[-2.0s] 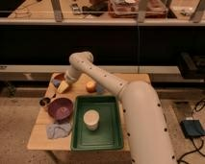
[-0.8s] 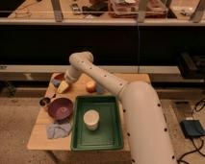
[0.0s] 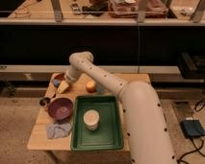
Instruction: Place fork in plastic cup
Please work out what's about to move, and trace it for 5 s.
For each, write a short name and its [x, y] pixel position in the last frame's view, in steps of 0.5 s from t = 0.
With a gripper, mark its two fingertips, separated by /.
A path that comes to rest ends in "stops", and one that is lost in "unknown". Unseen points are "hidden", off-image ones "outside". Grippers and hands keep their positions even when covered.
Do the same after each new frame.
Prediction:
robot's right gripper: [72, 81]/[59, 92] [72, 81]/[59, 92] [72, 80]/[58, 89] [73, 80]/[55, 85] [73, 82]/[56, 85] [72, 86]/[54, 88] [70, 87]/[51, 89] [67, 87]/[47, 90] [65, 88]/[49, 91] [64, 90]/[51, 92] [61, 91]/[51, 94]

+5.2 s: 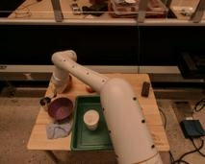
black-handled fork: [51, 100] [52, 99] [49, 92] [58, 81] [75, 72] [96, 68] [106, 72] [105, 76] [103, 79] [102, 81] [100, 83]
robot's right gripper: [60, 92]/[53, 94] [56, 92]/[55, 93] [54, 85]/[52, 85] [60, 73]/[58, 73] [81, 65]/[80, 65] [104, 61]/[102, 61] [111, 65]/[110, 65] [110, 69]/[109, 69] [109, 73]/[107, 73] [107, 75]/[106, 75] [108, 78]/[101, 77]

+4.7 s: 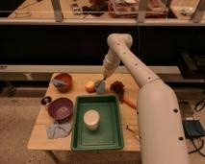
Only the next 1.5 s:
robot's right gripper: [106, 76]/[104, 76] [110, 78]/[98, 78] [113, 78]/[95, 78] [112, 78]/[93, 78]

